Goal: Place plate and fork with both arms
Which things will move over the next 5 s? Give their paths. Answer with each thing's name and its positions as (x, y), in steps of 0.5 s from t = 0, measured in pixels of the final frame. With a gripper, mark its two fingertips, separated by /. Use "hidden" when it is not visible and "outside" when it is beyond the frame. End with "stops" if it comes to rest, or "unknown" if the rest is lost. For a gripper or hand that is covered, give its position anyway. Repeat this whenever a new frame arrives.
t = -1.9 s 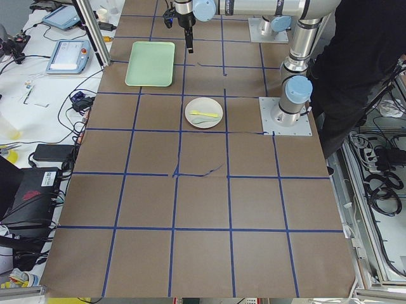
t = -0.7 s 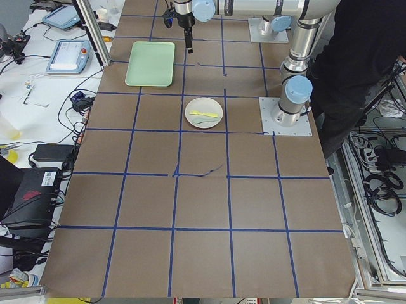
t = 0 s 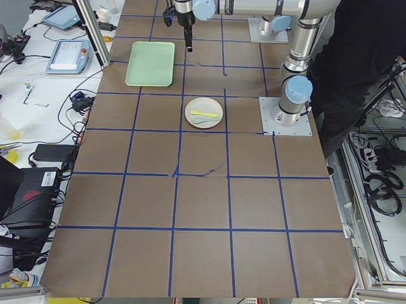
white round plate: (204, 113) (204, 113) (204, 113) (204, 113) (204, 113) (204, 113) (204, 113) (204, 114) (200, 109) (184, 93) (168, 77)
yellow plastic fork: (204, 114) (204, 114) (204, 114) (204, 114) (204, 114) (204, 114) (204, 115) (204, 115) (200, 111) (185, 94) (174, 83)
robot's left gripper: (190, 51)/(190, 39) (190, 51)/(190, 39) (190, 52)/(189, 40) (190, 72)/(186, 59) (196, 105)/(191, 90) (208, 128)/(203, 114) (212, 134)/(209, 123) (212, 132)/(210, 127) (206, 130)/(205, 128) (193, 116)/(193, 115) (174, 88)/(174, 87)

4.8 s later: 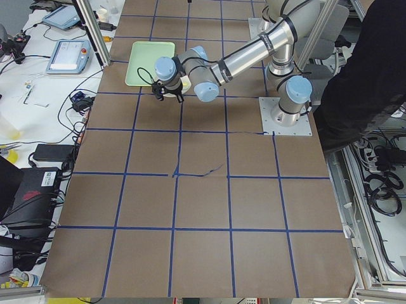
white round plate: (174, 82) (156, 66) (149, 58) (148, 56) (149, 58) stops
robot's left gripper: (181, 98)/(180, 97) (160, 77)/(160, 77) (150, 72)/(150, 72) (153, 69)/(152, 69) (157, 69)/(156, 69) (154, 72)/(151, 61) (156, 84)/(157, 71) (164, 92)/(166, 79) (169, 94)/(171, 80) stops
robot's right gripper: (189, 2)/outside (189, 2)/outside (189, 3)/outside (189, 3)/outside (188, 3)/outside (177, 5)/outside (159, 17)/(161, 10) (152, 38)/(154, 32) (153, 51)/(154, 45) (153, 57)/(155, 52) (154, 60)/(155, 55)

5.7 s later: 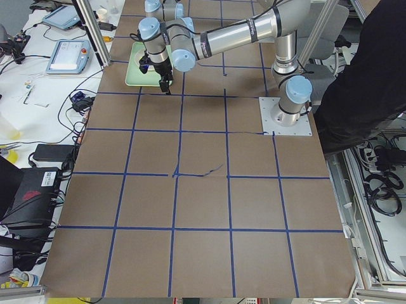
robot's left gripper: (169, 95)/(171, 82) (169, 95)/(171, 82) (169, 95)/(171, 82) (168, 95)/(171, 82) (168, 95)/(171, 82) (168, 94)/(171, 80) (168, 92)/(171, 79) (169, 81)/(171, 68) (179, 63)/(179, 51) (182, 53)/(182, 40) (184, 54)/(184, 41)
robot's right gripper: (156, 62)/(157, 57) (156, 62)/(157, 58) (156, 60)/(157, 58) (153, 53)/(154, 51) (155, 42)/(155, 40) (159, 44)/(159, 42) (159, 45)/(159, 38) (164, 29)/(164, 21) (180, 9)/outside (189, 1)/outside outside

